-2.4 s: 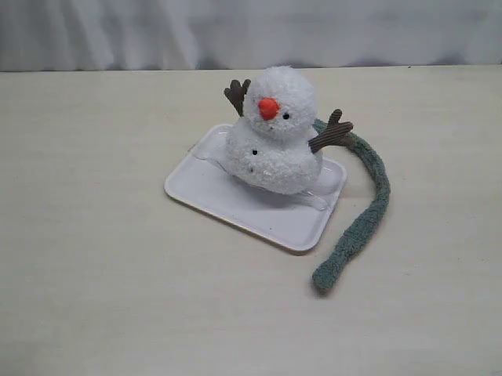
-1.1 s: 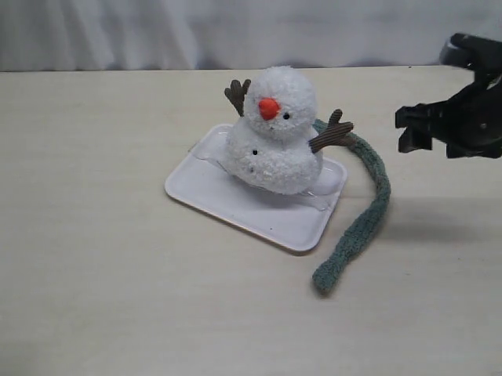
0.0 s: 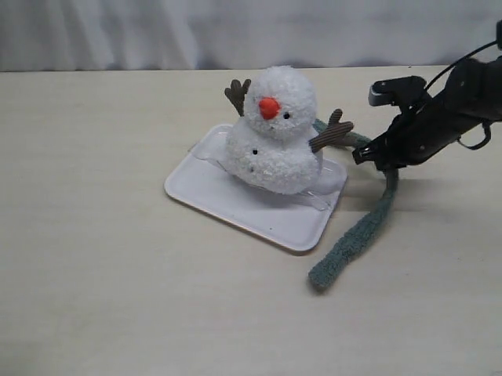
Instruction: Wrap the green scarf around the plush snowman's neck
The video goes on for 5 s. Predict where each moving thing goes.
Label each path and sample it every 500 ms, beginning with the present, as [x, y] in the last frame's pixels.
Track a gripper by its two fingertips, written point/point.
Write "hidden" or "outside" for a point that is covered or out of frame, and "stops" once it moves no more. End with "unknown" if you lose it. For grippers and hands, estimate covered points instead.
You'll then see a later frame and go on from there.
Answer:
green scarf: [361, 202] [361, 110] [326, 60] [288, 94] [281, 114] [280, 125] [279, 134] [275, 142] [278, 139] [279, 136] [279, 128]
white plush snowman: [278, 135] [278, 135] [278, 135] [278, 135] [278, 135] [278, 136] [278, 139] [274, 145] [278, 136] stops
right gripper: [355, 157]/[378, 166] outside outside [260, 92]/[270, 94] [257, 105]/[266, 107] [259, 117]/[269, 119] [260, 124]/[269, 126] [240, 111]/[249, 114] [234, 94]/[244, 101] [236, 81]/[245, 88] [247, 62]/[256, 70]

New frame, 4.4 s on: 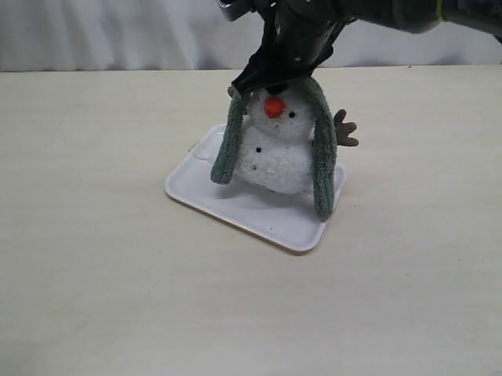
green scarf: [278, 139] [279, 128] [277, 132] [278, 130] [278, 127] [278, 127] [278, 128] [278, 128] [279, 127] [279, 122] [280, 116]
right gripper: [233, 85]/[242, 92] [248, 63]/[257, 70] [246, 58]/[253, 69] [266, 75]/[288, 75] [278, 70]/[316, 65] [283, 77]/[329, 71] [295, 52]/[329, 46] [306, 29]/[326, 33] [311, 65]/[327, 79] [295, 68]/[308, 80] [279, 72]/[288, 80]

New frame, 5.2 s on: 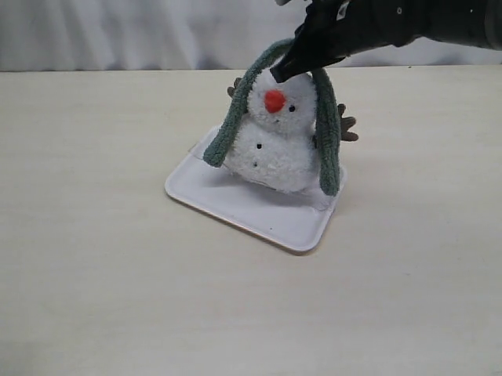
green scarf: [280, 114] [282, 125] [280, 128] [282, 125] [282, 125] [282, 125] [282, 128] [280, 128] [278, 128] [275, 133] [275, 136]
right gripper: [273, 73]/[280, 81] [282, 92]/[289, 99] [286, 85]/[293, 95] [293, 63]/[309, 81] [317, 111]/[334, 136] [300, 120]/[318, 131] [293, 132]/[309, 146] [294, 150]/[312, 162] [296, 168]/[315, 179] [295, 160]/[311, 178] [301, 133]/[309, 155]

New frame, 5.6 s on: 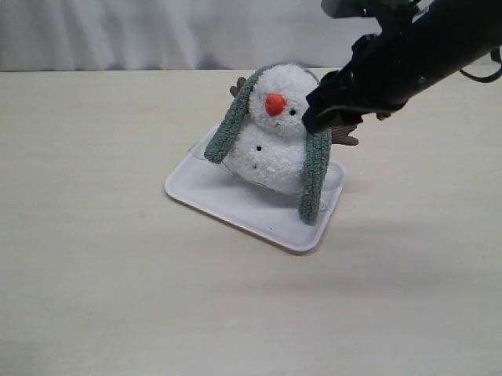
green scarf: [275, 139] [276, 139] [278, 140] [277, 139] [277, 139] [277, 139] [277, 140] [275, 145] [272, 150] stops
white plush snowman: [280, 133] [280, 133] [282, 135] [280, 133] [280, 133] [280, 133] [280, 135] [278, 142] [276, 150] [275, 155] [275, 155]
right gripper: [308, 99]/[307, 128] [300, 92]/[306, 101] [293, 117]/[299, 127] [287, 50]/[291, 60] [284, 45]/[288, 61] [281, 40]/[286, 62] [276, 43]/[282, 68] [266, 79]/[273, 93] [250, 114]/[259, 122] [242, 128]/[252, 136] [242, 129]/[252, 138]

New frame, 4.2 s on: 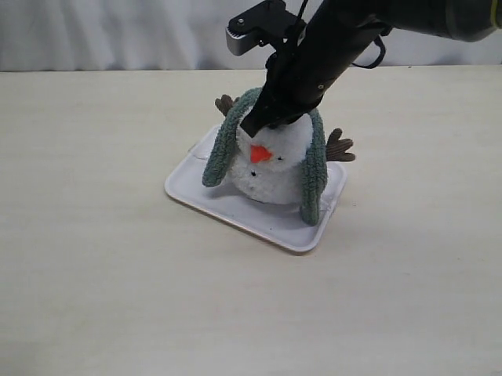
green scarf: [271, 152] [271, 152] [271, 153] [271, 153] [271, 153] [271, 153] [271, 155] [273, 163] stops
white plush snowman: [275, 154] [275, 155] [275, 156] [275, 156] [275, 156] [275, 156] [275, 156] [276, 156] [277, 153] [277, 147] [278, 143]
right gripper: [242, 127]/[252, 136] [242, 128]/[252, 137] [242, 129]/[252, 138] [242, 129]/[253, 139] [242, 129]/[253, 139] [242, 129]/[253, 139] [242, 129]/[253, 139] [242, 130]/[253, 140] [254, 147]/[270, 155] [275, 174]/[300, 180] [288, 196]/[319, 201]
left gripper: outside outside outside [100, 128]/[104, 141] [150, 142]/[163, 168] [200, 131]/[222, 160] [221, 134]/[233, 148] [230, 166]/[233, 172] [234, 179]/[238, 184] [239, 178]/[244, 184] [242, 178]/[248, 184]

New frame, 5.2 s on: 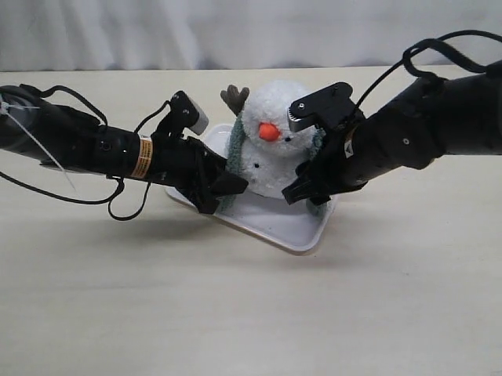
green scarf: [275, 164] [273, 168] [273, 175] [275, 183] [275, 182] [273, 177] [272, 175] [275, 170] stops
white plush snowman: [278, 143] [280, 145] [281, 152] [280, 159] [277, 162] [278, 154] [275, 155] [275, 150] [277, 148] [279, 147] [281, 146]
right gripper: [285, 197]/[315, 203] [276, 208]/[304, 210] [268, 222]/[290, 222] [262, 210]/[278, 214] [253, 210]/[269, 218] [250, 199]/[265, 217] [244, 198]/[265, 214] [247, 196]/[265, 204] [262, 186]/[276, 194] [279, 174]/[289, 185] [296, 162]/[303, 175]
left gripper: [242, 179]/[247, 185] [246, 176]/[252, 182] [254, 185]/[259, 192] [268, 207]/[273, 214] [264, 204]/[279, 243] [259, 205]/[277, 251] [260, 206]/[279, 250] [249, 207]/[258, 243] [234, 189]/[239, 215] [219, 166]/[223, 181] [204, 143]/[206, 148]

